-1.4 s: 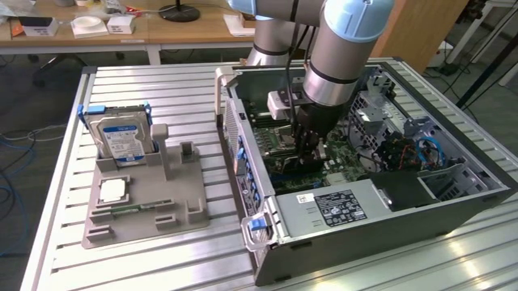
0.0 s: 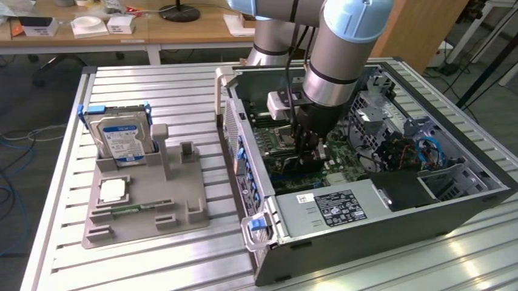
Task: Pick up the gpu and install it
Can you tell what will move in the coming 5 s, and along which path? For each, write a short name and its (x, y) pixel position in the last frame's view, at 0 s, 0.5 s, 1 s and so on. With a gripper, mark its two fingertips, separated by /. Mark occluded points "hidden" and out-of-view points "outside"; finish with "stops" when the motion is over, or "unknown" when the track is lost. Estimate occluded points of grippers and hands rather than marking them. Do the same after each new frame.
gripper: (296, 160)/(298, 167) (295, 160)/(298, 167) (294, 157)/(300, 170) (293, 154)/(301, 172) (295, 150)/(302, 168) (296, 145)/(304, 163) (296, 144)/(304, 162) (297, 146)/(303, 160) (298, 150)/(301, 156) (300, 153)/(300, 153) (300, 152)/(300, 152)

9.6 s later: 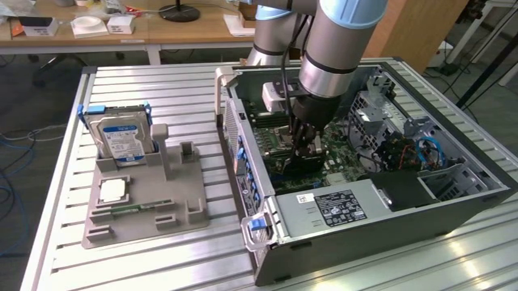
gripper: (294, 158)/(295, 158) (294, 157)/(295, 158) (295, 156)/(295, 156) (293, 155)/(293, 156) (290, 155)/(290, 155) (287, 155)/(287, 155) (283, 154)/(283, 154) (277, 152)/(277, 152) (270, 150)/(271, 151) (265, 150)/(265, 151) (263, 150)/(263, 150)

